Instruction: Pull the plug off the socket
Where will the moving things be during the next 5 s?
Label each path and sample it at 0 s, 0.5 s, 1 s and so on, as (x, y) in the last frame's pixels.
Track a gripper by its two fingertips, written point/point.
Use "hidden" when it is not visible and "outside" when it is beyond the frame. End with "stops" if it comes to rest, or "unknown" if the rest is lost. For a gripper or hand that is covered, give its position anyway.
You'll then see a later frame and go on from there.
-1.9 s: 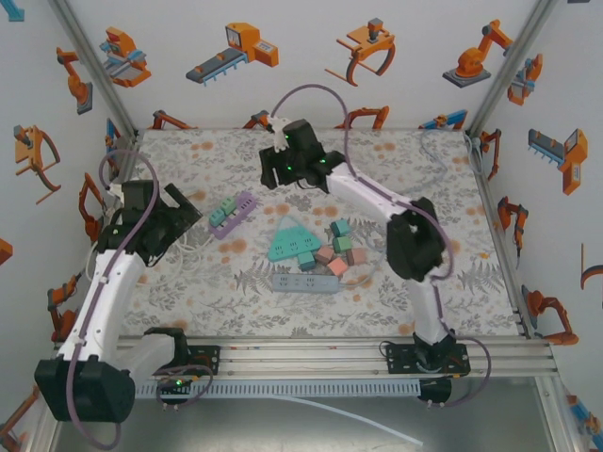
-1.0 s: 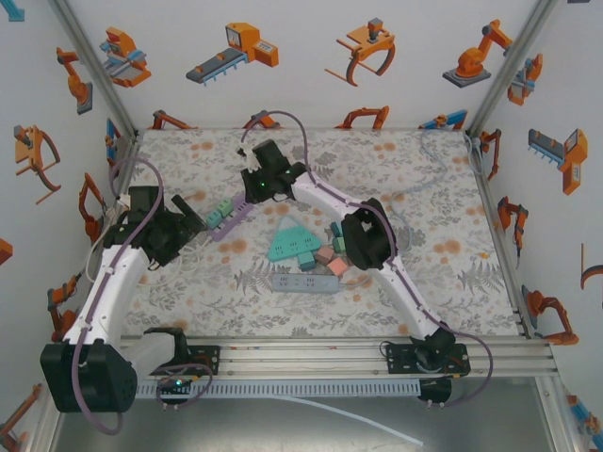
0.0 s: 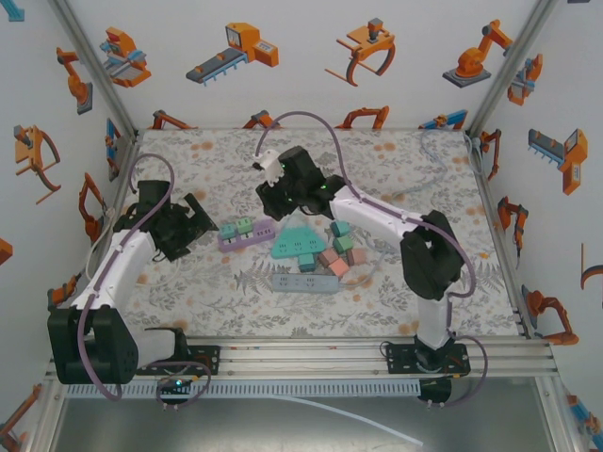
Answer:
teal cube plug: (228, 231) hidden hidden hidden hidden hidden (223, 231) (246, 221) (284, 206) (321, 190) (342, 197)
robot's left gripper: (182, 236)/(207, 215) (175, 237)/(199, 215) (172, 251)/(193, 226) (186, 253)/(204, 232) (194, 250)/(208, 235) (200, 246)/(212, 233) (200, 244)/(211, 232) (198, 243)/(210, 231) (191, 242)/(205, 228) (203, 210)/(224, 199) (251, 224)/(274, 229)
robot's right gripper: (258, 199)/(269, 189) (247, 222)/(244, 204) (220, 239)/(214, 222) (221, 241)/(216, 228) (218, 239)/(215, 229) (217, 238)/(214, 228) (213, 234)/(211, 224) (211, 232)/(210, 222) (217, 199)/(219, 188) (313, 170)/(321, 168) (347, 187)/(355, 190)

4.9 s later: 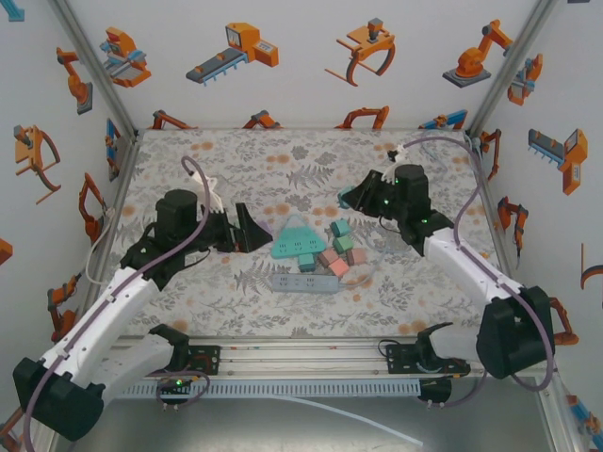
teal cube plug: (346, 197) (327, 200) (323, 212) (326, 215) (327, 215) (327, 215) (327, 215) (327, 215) hidden hidden hidden
robot's left gripper: (243, 218)/(266, 220) (252, 236)/(276, 245) (241, 233)/(267, 240) (231, 234)/(260, 239) (213, 236)/(245, 235) (183, 235)/(216, 223) (164, 236)/(193, 216) (170, 244)/(194, 224) (187, 239)/(207, 222) (199, 241)/(217, 228) (201, 237)/(215, 228)
robot's right gripper: (352, 182)/(359, 185) (328, 182)/(335, 185) (320, 197)/(327, 199) (321, 200)/(331, 203) (327, 185)/(342, 188) (302, 173)/(317, 161) (259, 213)/(258, 186) (235, 227)/(230, 204) (230, 238)/(226, 222) stops

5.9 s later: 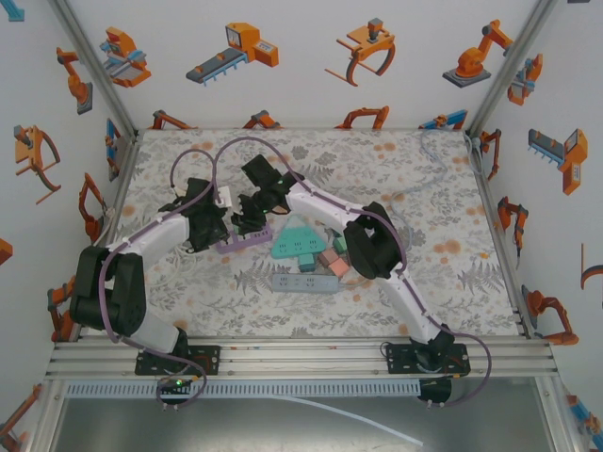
green cube plug: (241, 227) (241, 227) (243, 215) (265, 187) (315, 178) (351, 196) (351, 207) stops
robot's left gripper: (205, 233)/(219, 226) (204, 233)/(219, 226) (203, 233)/(219, 225) (205, 222)/(229, 214) (223, 208)/(250, 208) (257, 225)/(279, 242) (254, 224)/(279, 242) (251, 224)/(278, 240) (246, 217)/(275, 232) (178, 215)/(216, 211) (145, 233)/(178, 222)
robot's right gripper: (229, 230)/(228, 221) (229, 230)/(228, 220) (231, 220)/(231, 210) (244, 186)/(248, 176) (323, 160)/(331, 160) (354, 182)/(360, 186) (351, 193)/(357, 198) (352, 192)/(365, 199) (375, 173)/(392, 179) (417, 211)/(445, 219) (412, 213)/(445, 218)

